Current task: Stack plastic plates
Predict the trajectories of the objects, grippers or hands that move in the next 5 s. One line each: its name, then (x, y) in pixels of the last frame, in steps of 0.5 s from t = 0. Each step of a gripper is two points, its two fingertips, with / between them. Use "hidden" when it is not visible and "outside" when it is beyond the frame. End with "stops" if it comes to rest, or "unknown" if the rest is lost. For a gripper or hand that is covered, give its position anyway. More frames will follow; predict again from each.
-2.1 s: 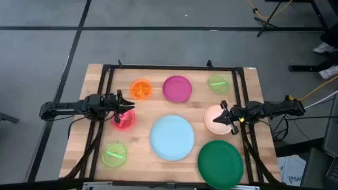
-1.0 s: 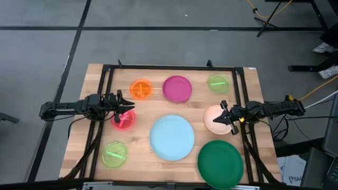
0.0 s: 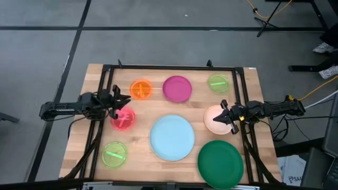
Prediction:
large dark green plate: (221, 164) (221, 164) (221, 164) (221, 164) (221, 164) (221, 164) (221, 164) (220, 164) (212, 162) (202, 160) (192, 153)
robot's left gripper: (131, 97)/(131, 100) (132, 95)/(132, 97) (137, 99)/(136, 102) (146, 108)/(146, 111) (148, 108)/(147, 111) (148, 102)/(148, 105) stops
robot's right gripper: (213, 120)/(213, 120) (213, 118)/(213, 118) (207, 121)/(207, 121) (207, 128)/(207, 128) (209, 138)/(209, 138) (211, 142)/(210, 138) (214, 143)/(213, 138) (213, 142)/(213, 141) (211, 145)/(211, 145) (201, 138)/(201, 138) (192, 125)/(192, 125)

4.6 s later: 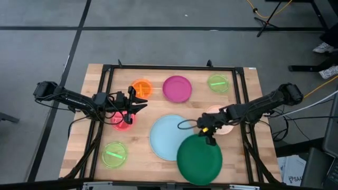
large dark green plate: (200, 159) (190, 151) (181, 143) (174, 137) stops
robot's right gripper: (199, 136)/(199, 135) (191, 123)/(191, 122) (185, 117)/(185, 117) (179, 118)/(180, 117) (179, 115)/(179, 115) (181, 117)/(182, 113) (201, 122)/(201, 117) (203, 126)/(203, 121) (212, 135)/(212, 130) stops

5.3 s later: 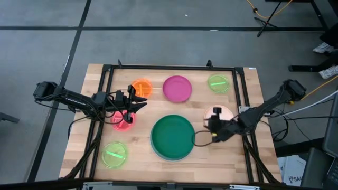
magenta plate: (177, 89) (177, 89) (177, 89) (177, 89) (180, 88) (176, 91) (172, 115) (173, 130) stops
robot's right gripper: (204, 125)/(204, 120) (191, 108)/(191, 103) (183, 103)/(182, 98) (182, 104)/(181, 100) (181, 102)/(181, 101) (179, 105)/(179, 105) (180, 128)/(180, 127) (183, 145)/(183, 145) (183, 146)/(182, 145) (187, 147)/(185, 143) (204, 142)/(203, 138)

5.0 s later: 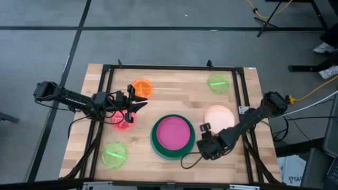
pale pink plate: (219, 119) (219, 119) (219, 119) (219, 118) (216, 117) (208, 117) (194, 122) (180, 127) (175, 132) stops
robot's right gripper: (204, 142)/(203, 138) (214, 134)/(214, 129) (215, 133)/(215, 129) (215, 133)/(216, 130) (216, 131)/(216, 131) (210, 132)/(210, 132) (201, 136)/(201, 136) (189, 141)/(189, 141) (183, 144)/(183, 144) stops

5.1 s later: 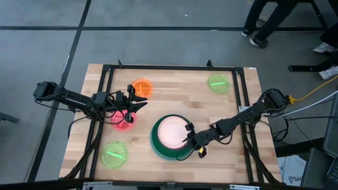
small translucent orange plate: (141, 89) (141, 89) (141, 89) (141, 89) (141, 89) (141, 89) (141, 89) (141, 88) (141, 87) (144, 89) (154, 94)
robot's left gripper: (147, 99)/(147, 102) (148, 99)/(148, 103) (160, 108)/(160, 112) (156, 109)/(157, 112) (151, 100)/(152, 104) (145, 96)/(147, 101) (142, 98)/(143, 103) (141, 96)/(143, 100) (141, 96)/(141, 98) (143, 96)/(143, 96) (152, 103)/(152, 103)
robot's right gripper: (185, 145)/(183, 142) (190, 150)/(189, 146) (197, 146)/(196, 142) (205, 149)/(203, 145) (203, 143)/(203, 139) (203, 140)/(203, 136) stops

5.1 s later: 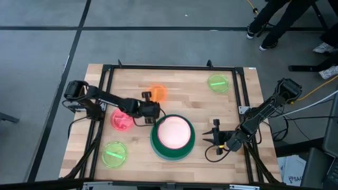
small translucent orange plate: (156, 94) (172, 115) (178, 128) (181, 134) (178, 134) (175, 133) stops
robot's left gripper: (155, 105)/(155, 105) (167, 126)/(167, 126) (173, 142)/(173, 142) (174, 147)/(174, 147) (170, 145)/(170, 146) (170, 144)/(170, 144) (169, 142)/(169, 145) (169, 143)/(168, 147) (156, 139)/(156, 143) (142, 131)/(142, 135) (129, 128)/(130, 132)

